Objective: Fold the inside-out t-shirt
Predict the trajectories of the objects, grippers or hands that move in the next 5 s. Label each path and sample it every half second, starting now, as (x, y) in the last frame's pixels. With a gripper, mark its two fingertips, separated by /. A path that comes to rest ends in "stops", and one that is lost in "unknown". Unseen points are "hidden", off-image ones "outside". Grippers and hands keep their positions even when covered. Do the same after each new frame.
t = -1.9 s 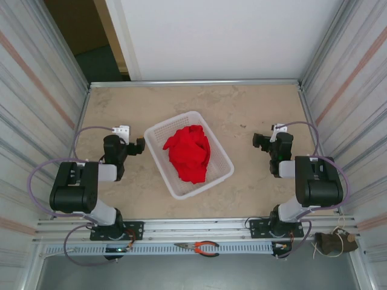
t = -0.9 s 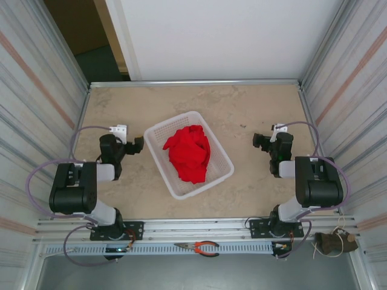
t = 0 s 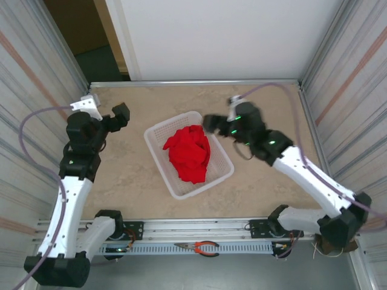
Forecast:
white plastic basket: (189, 155) (207, 144) (224, 133) (270, 113) (288, 108) stops
red t-shirt: (189, 153) (206, 142) (223, 131) (269, 112) (282, 112) (283, 112) (285, 87) (261, 60) (206, 120) (195, 141) (197, 140)
robot's left gripper: (100, 110)/(123, 105) (92, 92)/(113, 83) (106, 114)/(124, 103) (112, 133)/(130, 123) (126, 152)/(142, 143) (137, 162)/(154, 154) (154, 157)/(172, 152) (156, 154)/(173, 150) (155, 154)/(173, 149) (146, 154)/(166, 150) (142, 169)/(161, 163)
robot's right gripper: (205, 119)/(224, 120) (130, 188)/(149, 180) (159, 140)/(178, 144) (215, 108)/(232, 115) (237, 84)/(256, 94) (283, 94)/(299, 108) (285, 99)/(285, 99) (269, 28)/(269, 29) (216, 74)/(218, 75) (208, 124)/(224, 126) (193, 167)/(209, 166)

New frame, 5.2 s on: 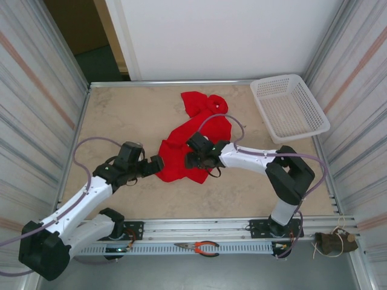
red t-shirt: (197, 140) (196, 136) (206, 136) (209, 136) (212, 135) (216, 131) (222, 111) (215, 96) (187, 91) (184, 114) (182, 129)
robot's left gripper: (141, 170)/(160, 164) (141, 171)/(160, 165) (152, 167)/(169, 161) (160, 178)/(177, 169) (167, 174)/(178, 168) (161, 123)/(161, 122) (119, 57)/(119, 57) (120, 53)/(121, 52) (100, 25)/(101, 24) (126, 130)/(126, 130) (148, 178)/(160, 175)
robot's right gripper: (189, 162)/(202, 162) (211, 118)/(211, 118) (230, 93)/(230, 93) (249, 93)/(249, 93) (251, 98)/(251, 99) (271, 78)/(272, 78) (309, 41)/(309, 41) (279, 37)/(279, 37) (260, 12)/(260, 12) (236, 117)/(236, 117) (243, 147)/(255, 155)

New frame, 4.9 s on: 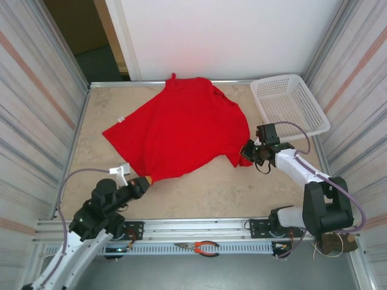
red t-shirt: (182, 128) (182, 131) (182, 134) (199, 143) (207, 147) (190, 144) (188, 144) (194, 146) stops
robot's left gripper: (150, 179)/(151, 178) (146, 148)/(166, 145) (117, 118)/(133, 106) (134, 135)/(150, 125) (160, 160)/(175, 151) (150, 170)/(164, 159) (140, 168)/(156, 158) (153, 152)/(172, 150) (153, 155)/(173, 155) stops
robot's right gripper: (242, 153)/(242, 153) (222, 132)/(233, 137) (165, 160)/(174, 162) (209, 165)/(217, 170) (237, 161)/(246, 167) (224, 138)/(233, 143) (216, 141)/(225, 146) (228, 153)/(238, 158) (222, 194)/(230, 197) stops

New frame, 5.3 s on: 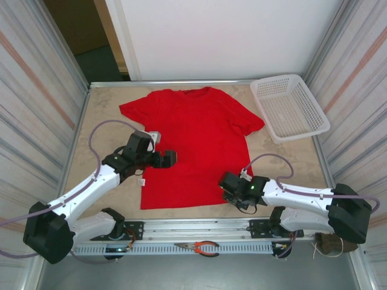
robot's left gripper: (155, 156)/(174, 157) (156, 156)/(175, 157) (157, 157)/(176, 158) (158, 157)/(176, 158) (160, 157)/(178, 160) (188, 173)/(203, 189) (199, 170)/(213, 187) (201, 164)/(202, 165) (205, 157)/(205, 158) (208, 158)/(209, 159) (228, 148)/(228, 149)
robot's right gripper: (227, 196)/(232, 199) (229, 192)/(229, 192) (228, 194)/(235, 197) (230, 196)/(231, 196) (228, 183)/(228, 183) (231, 177)/(231, 177) (231, 175)/(231, 176) (230, 171)/(232, 172) (202, 186)/(203, 186) (200, 167)/(200, 167) (197, 158)/(197, 159)

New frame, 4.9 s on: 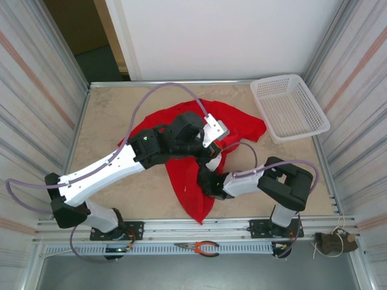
red t-shirt: (195, 149) (199, 142) (200, 143) (202, 140) (205, 137) (207, 137) (209, 138) (212, 140) (224, 151) stops
robot's left gripper: (221, 149)/(221, 150) (232, 161)/(233, 162) (226, 162)/(226, 163) (248, 152)/(248, 153) (256, 144)/(257, 144) (257, 139)/(258, 139) (260, 146)/(260, 147) (256, 148)/(257, 148) (277, 195)/(278, 196) (277, 197)/(278, 198) (285, 195)/(285, 195)
robot's right gripper: (198, 161)/(198, 161) (197, 156)/(197, 156) (196, 146)/(197, 146) (198, 129)/(199, 130) (202, 117)/(207, 124) (198, 103)/(203, 113) (211, 124)/(215, 133) (211, 111)/(212, 120) (213, 115)/(215, 125) (215, 117)/(216, 127) (213, 120)/(213, 120)

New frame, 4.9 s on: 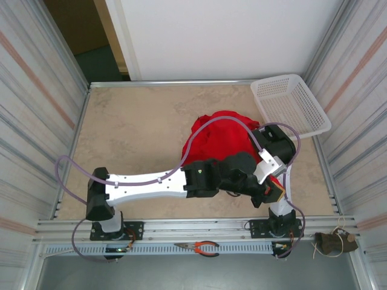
red t-shirt: (224, 150) (222, 147) (220, 143) (219, 141) (217, 140) (216, 139) (213, 138) (213, 139) (212, 141) (206, 142) (201, 139)
robot's left gripper: (284, 195)/(285, 196) (289, 193)/(289, 194) (291, 191)/(292, 192) (291, 192)/(292, 192) (290, 190)/(291, 190) (283, 190)/(284, 190) (275, 189)/(275, 190) (268, 183)/(269, 184) (264, 179)/(264, 180) (204, 106)/(204, 106) (157, 112)/(162, 107)
robot's right gripper: (213, 120)/(214, 121) (207, 111)/(209, 122) (203, 108)/(204, 118) (199, 101)/(198, 112) (197, 100)/(194, 112) (194, 95)/(190, 108) (195, 95)/(192, 104) (195, 98)/(192, 107) (195, 104)/(195, 104) (198, 120)/(198, 120) (185, 113)/(185, 113)

